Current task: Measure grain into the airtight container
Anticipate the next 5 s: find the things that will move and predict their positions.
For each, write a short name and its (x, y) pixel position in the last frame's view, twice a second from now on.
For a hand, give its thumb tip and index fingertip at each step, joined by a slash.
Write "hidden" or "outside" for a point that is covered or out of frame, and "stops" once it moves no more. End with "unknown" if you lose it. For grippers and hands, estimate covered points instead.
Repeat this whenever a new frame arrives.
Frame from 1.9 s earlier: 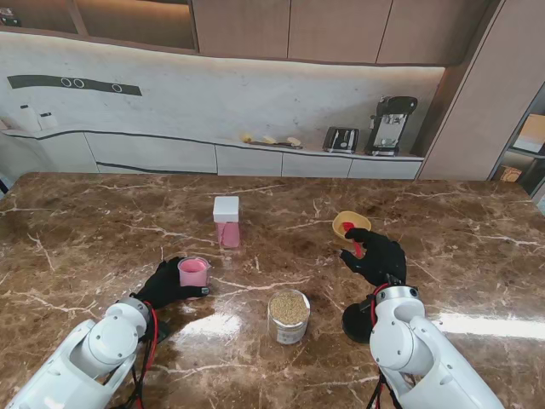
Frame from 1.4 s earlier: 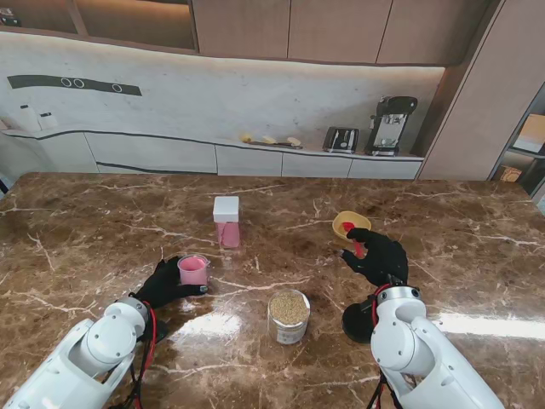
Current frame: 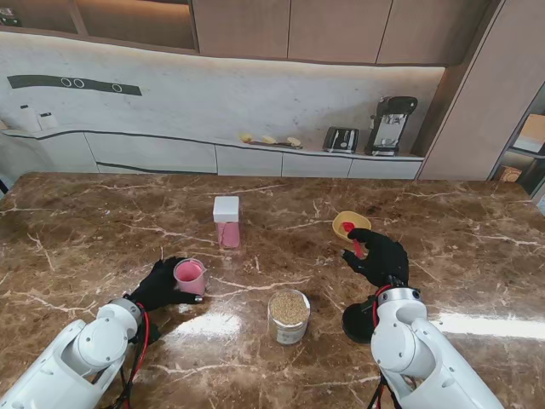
left hand: (202, 299)/(189, 259) (198, 304)/(185, 260) (184, 311)/(179, 265) (174, 305)/(174, 256) (188, 283)/(191, 236) (215, 229)/(221, 190) (225, 225)/(238, 187) (231, 227)/(249, 195) (232, 232)/(249, 211) (230, 231)/(245, 218) (234, 226)/(245, 213)
right hand: (343, 253)/(348, 234) (342, 252)/(347, 234) (343, 251)/(348, 233) (346, 253)/(352, 233) (348, 266)/(354, 244) (344, 269)/(349, 245) (341, 269)/(346, 245) (342, 270)/(347, 246) (345, 271)/(351, 247) stops

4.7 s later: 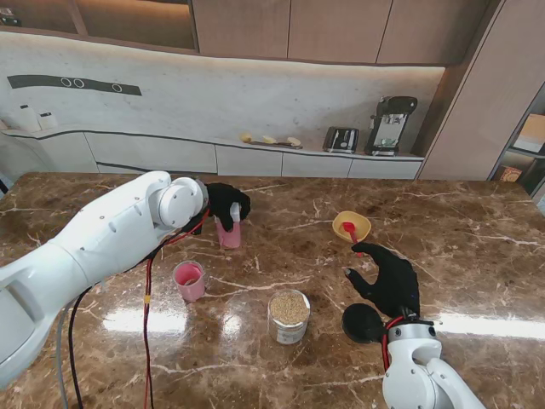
clear jar with pink lining: (228, 228) (232, 220) (241, 213) (267, 215) (287, 238) (291, 256) (289, 267) (289, 273) (290, 276) (291, 279) (291, 280)
white square lid: (227, 209) (230, 199) (238, 190) (264, 190) (283, 217) (289, 236) (288, 242) (287, 242) (285, 243) (283, 250) (282, 250)
left hand: (230, 230)/(244, 218) (236, 222)/(246, 209) (247, 215)/(254, 200) (270, 220)/(280, 203) (289, 251)/(300, 232) (296, 271)/(307, 251) (298, 276)/(310, 256) (298, 275)/(321, 248) (281, 262)/(326, 237) (255, 241)/(314, 247) (270, 253)/(306, 245)
right hand: (346, 271)/(352, 248) (347, 269)/(353, 246) (345, 266)/(353, 238) (324, 264)/(344, 216) (291, 269)/(318, 213) (271, 274)/(300, 224) (265, 281)/(294, 239) (264, 284)/(295, 243) (265, 289)/(295, 245) (268, 294)/(297, 249) (267, 296)/(297, 250)

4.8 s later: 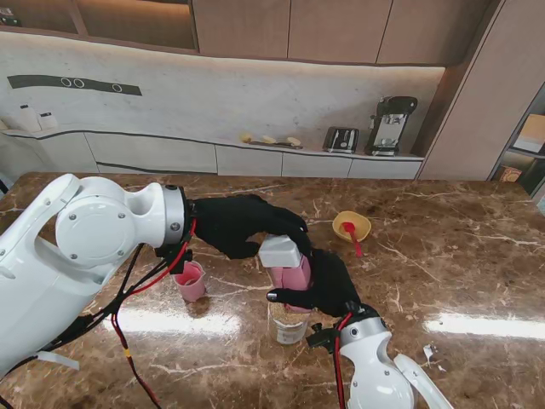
white square lid: (280, 251) (284, 248) (285, 248) (284, 251) (282, 250) (280, 247) (283, 245) (282, 246) (282, 247) (282, 243) (277, 236)
left hand: (258, 248)/(309, 254) (289, 261)/(300, 231) (263, 228)/(303, 212) (258, 236)/(312, 242) (265, 262)/(304, 238) (289, 253)/(284, 229) (271, 226)/(306, 204) (256, 244)/(311, 230) (267, 265)/(305, 241) (281, 269)/(299, 230) (288, 269)/(289, 218)

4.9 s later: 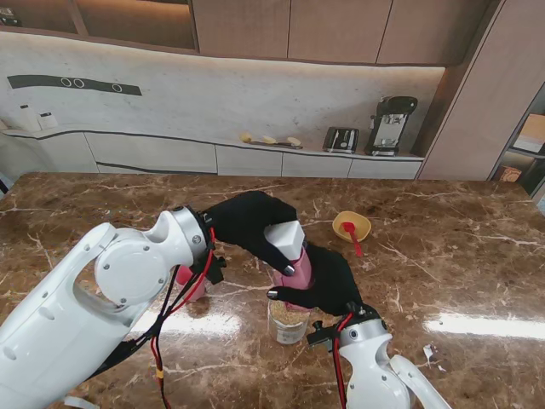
clear jar with pink lining: (291, 275) (294, 271) (296, 267) (296, 266) (296, 265) (296, 266) (299, 265) (297, 266) (298, 266) (304, 264) (311, 262)
white square lid: (282, 239) (250, 220) (219, 200) (151, 208) (115, 232) (119, 253) (121, 270) (124, 276) stops
left hand: (292, 272)/(295, 222) (265, 252)/(261, 200) (238, 231)/(228, 178) (172, 233)/(154, 187) (133, 251)/(114, 213) (135, 269)/(117, 236) (138, 287)/(121, 254) (138, 292)/(128, 261) (141, 277)/(134, 235) (158, 273)/(151, 232) (160, 285)/(156, 243)
right hand: (268, 293)/(297, 245) (271, 291)/(301, 243) (275, 289)/(304, 241) (275, 288)/(305, 240) (274, 286)/(305, 240) (275, 287)/(305, 240) (277, 286)/(307, 240) (276, 287)/(306, 241) (277, 286)/(306, 241) (282, 285)/(314, 239) (288, 282)/(321, 239)

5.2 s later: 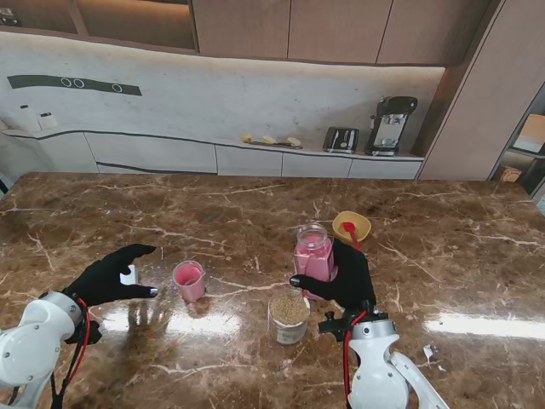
pink measuring cup: (189, 280) (189, 280) (189, 280) (189, 280) (189, 280) (191, 280) (194, 280) (197, 280) (200, 275) (208, 258) (230, 228)
white square lid: (123, 280) (123, 280) (124, 277) (129, 263) stops
left hand: (157, 292)/(155, 248) (158, 314)/(163, 267) (170, 317)/(175, 269) (175, 317)/(174, 268) (183, 310)/(186, 259) (192, 308)/(199, 256) (200, 305)/(207, 256) (207, 301)/(206, 255) (213, 294)/(199, 248) (224, 280)/(210, 234) (245, 256)/(228, 208)

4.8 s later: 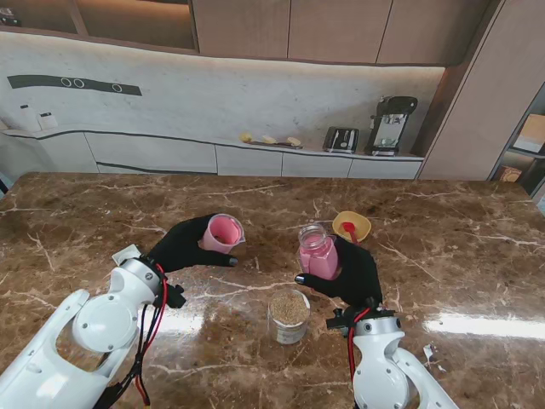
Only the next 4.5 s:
pink measuring cup: (221, 235) (246, 219) (265, 221) (273, 224) (284, 229) (283, 227) (283, 227) (284, 228) (284, 232) (286, 234)
clear jar with pink lining: (318, 259) (313, 262) (311, 263) (310, 264) (312, 265) (312, 265) (310, 267) (308, 269) stops
left hand: (236, 262)/(220, 216) (261, 249)/(244, 198) (276, 252)/(266, 198) (279, 256)/(279, 201) (284, 260)/(294, 205) (279, 257)/(296, 202) (275, 254)/(297, 202) (272, 252)/(299, 203) (268, 250)/(301, 207) (267, 250)/(305, 210)
right hand: (295, 279)/(327, 237) (292, 284)/(321, 239) (289, 283)/(318, 239) (289, 285)/(319, 240) (290, 286)/(319, 240) (290, 287)/(320, 240) (288, 288)/(318, 241) (286, 290)/(316, 243) (285, 292)/(313, 244) (284, 293)/(312, 245)

